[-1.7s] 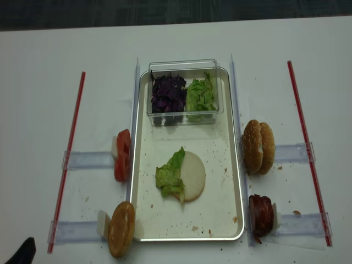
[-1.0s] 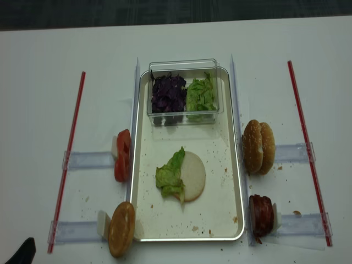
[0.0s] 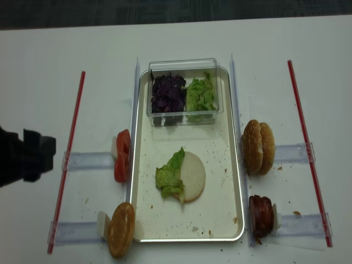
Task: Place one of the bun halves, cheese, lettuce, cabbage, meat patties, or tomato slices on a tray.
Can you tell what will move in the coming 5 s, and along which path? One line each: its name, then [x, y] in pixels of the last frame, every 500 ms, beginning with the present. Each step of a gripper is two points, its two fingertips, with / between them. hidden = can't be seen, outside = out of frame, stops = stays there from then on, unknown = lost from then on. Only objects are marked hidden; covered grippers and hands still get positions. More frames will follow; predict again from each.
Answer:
black robot gripper: [32, 177]/[51, 168] [54, 147]/[78, 147] [69, 135]/[95, 138] [78, 139]/[104, 141] [102, 144]/[127, 148] [113, 149]/[137, 155] [116, 148]/[140, 153] [117, 149]/[141, 154] [118, 147]/[139, 151] [118, 146]/[136, 149] [118, 158]/[135, 160]

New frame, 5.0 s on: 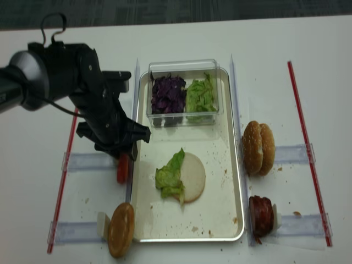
red tomato slice: [125, 156] [125, 155] [125, 155] [125, 154] [124, 155] [124, 155] [124, 155] [124, 155] [124, 155] [121, 140] [120, 129]
black robot gripper: [118, 158]/[135, 161] [119, 150]/[134, 153] [120, 143]/[134, 145] [120, 139]/[135, 141] [120, 143]/[134, 145] [121, 142]/[136, 144] [122, 143]/[134, 145] [123, 145]/[131, 147] [124, 147]/[128, 148] [121, 134]/[125, 134] [120, 123]/[124, 123]

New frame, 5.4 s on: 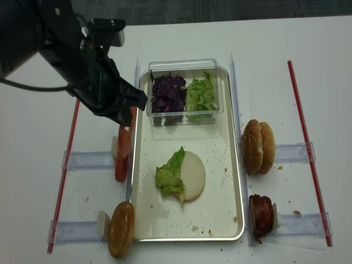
red tomato slice: [127, 133] [162, 141] [173, 143] [183, 148] [188, 158] [193, 168] [193, 171] [189, 166] stops
black robot gripper: [127, 126]/[130, 125] [161, 137]/[164, 134] [172, 138]/[175, 135] [181, 141]/[185, 139] [187, 151]/[190, 148] [192, 161]/[195, 158] [192, 163]/[196, 160] [188, 158]/[191, 155] [187, 158]/[190, 155] [188, 162]/[191, 158] [189, 160]/[193, 157]

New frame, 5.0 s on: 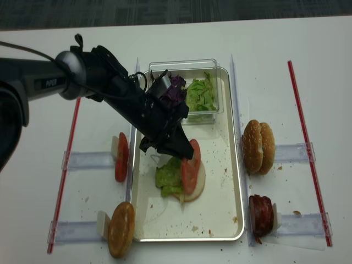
red tomato slice: [190, 167] [189, 169] [189, 170] [188, 171] [186, 171] [185, 171] stops
black robot gripper: [190, 160]/[193, 156] [188, 161]/[191, 158] [190, 164]/[193, 161] [186, 167]/[195, 164] [181, 168]/[195, 165] [177, 167]/[194, 163] [173, 165]/[190, 161] [166, 158]/[182, 156] [167, 146]/[183, 143] [164, 134]/[184, 131] [132, 112]/[154, 117]

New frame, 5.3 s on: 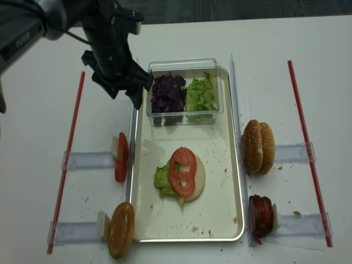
black robot gripper: [114, 99]/[138, 109] [99, 94]/[124, 105] [66, 90]/[93, 97] [67, 91]/[92, 94] [62, 100]/[89, 102] [53, 117]/[79, 120] [39, 151]/[60, 154] [18, 223]/[43, 213] [6, 221]/[42, 226] [1, 227]/[37, 236] [0, 230]/[29, 237]

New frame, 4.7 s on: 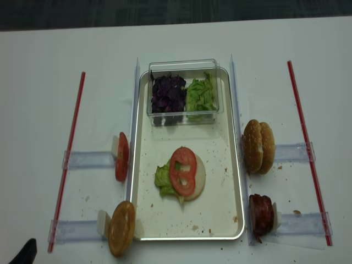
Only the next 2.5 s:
black robot gripper: [0, 230]/[35, 239] [0, 229]/[26, 236] stops

